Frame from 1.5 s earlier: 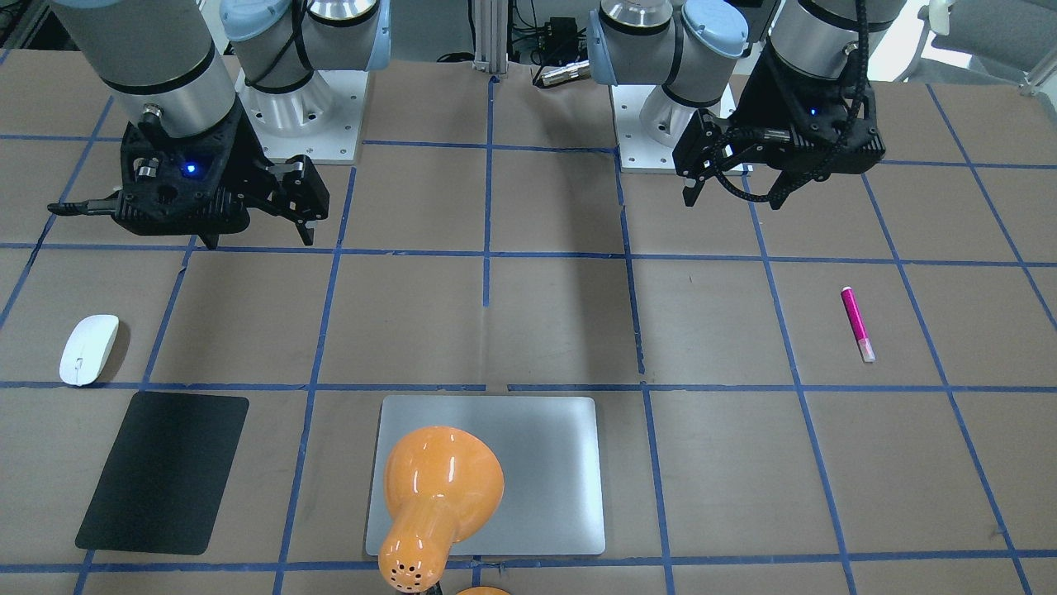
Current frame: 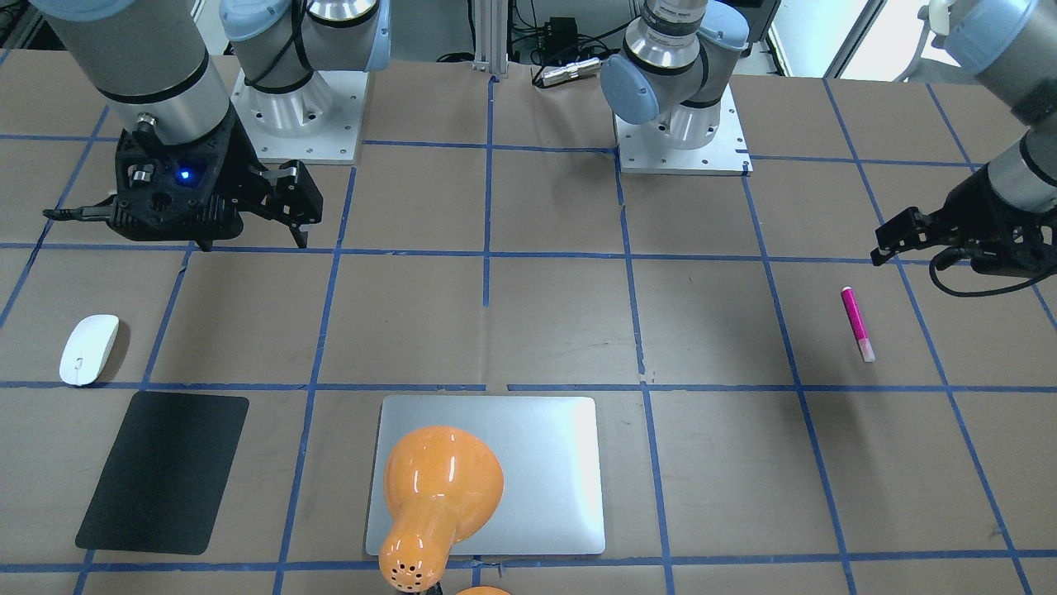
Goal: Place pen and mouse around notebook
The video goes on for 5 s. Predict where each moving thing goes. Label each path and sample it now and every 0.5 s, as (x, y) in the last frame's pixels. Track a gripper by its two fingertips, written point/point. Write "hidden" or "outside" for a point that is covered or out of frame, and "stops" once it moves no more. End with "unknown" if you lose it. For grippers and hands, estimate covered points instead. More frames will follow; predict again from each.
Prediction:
pink pen: (857, 324) (857, 324) (857, 324) (857, 324) (861, 326) (840, 324) (810, 319) (781, 315) (682, 316) (567, 318) (517, 322)
white computer mouse: (89, 349) (89, 349) (89, 349) (89, 349) (89, 349) (83, 362) (75, 379) (66, 396) (101, 420) (147, 445) (162, 453)
robot's left gripper: (931, 266)/(873, 262) (902, 313)/(848, 305) (886, 321)/(838, 313) (875, 323)/(836, 319) (863, 323)/(847, 322) (864, 322)/(855, 321) (855, 315)/(846, 316) (786, 312)/(778, 316) (666, 313)/(661, 322) (554, 319)/(551, 329) (503, 316)/(500, 325)
robot's right gripper: (298, 243)/(212, 245) (175, 294)/(95, 292) (115, 347)/(47, 345) (104, 356)/(39, 360) (115, 355)/(53, 360) (123, 346)/(63, 350) (112, 351)/(72, 354) (88, 389)/(39, 392) (169, 442)/(125, 444) (187, 454)/(145, 455) (193, 450)/(128, 452)

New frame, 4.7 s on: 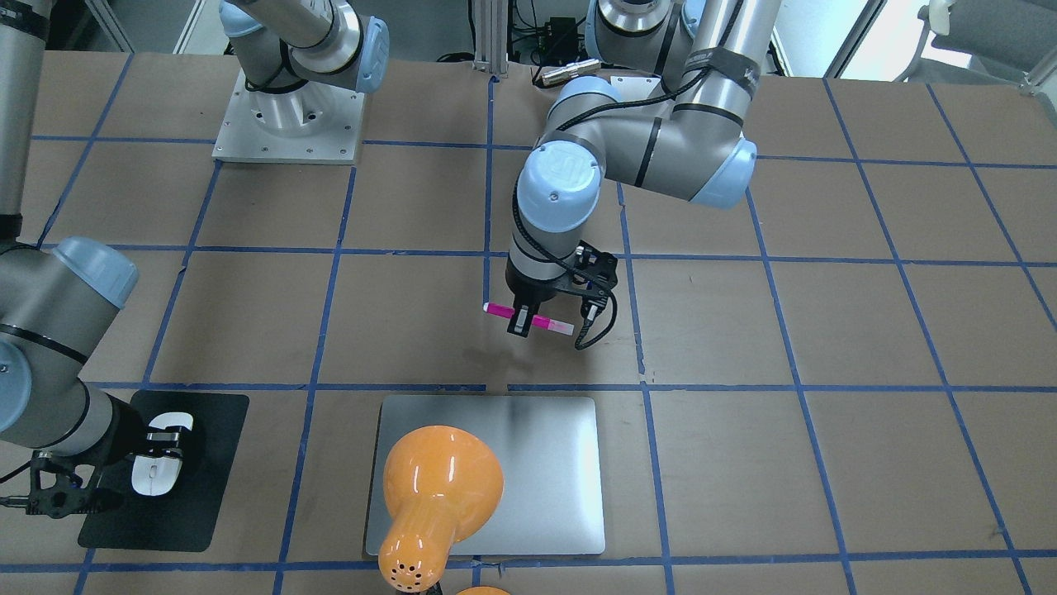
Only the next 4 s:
pink pen: (528, 319) (511, 323) (494, 328) (482, 331) stops
robot's left gripper: (528, 316)/(525, 326) (496, 317)/(493, 326) (483, 328)/(482, 337) (479, 321)/(477, 340) (512, 297)/(489, 344) (606, 254)/(555, 284) (706, 235)/(639, 243) (726, 223)/(652, 222) (735, 215)/(660, 214)
robot's right gripper: (189, 454)/(145, 455) (194, 442)/(124, 445) (215, 395)/(141, 402) (256, 346)/(177, 354) (286, 272)/(201, 276) (304, 197)/(214, 200) (326, 205)/(238, 208) (318, 213)/(231, 213) (314, 215)/(228, 215)

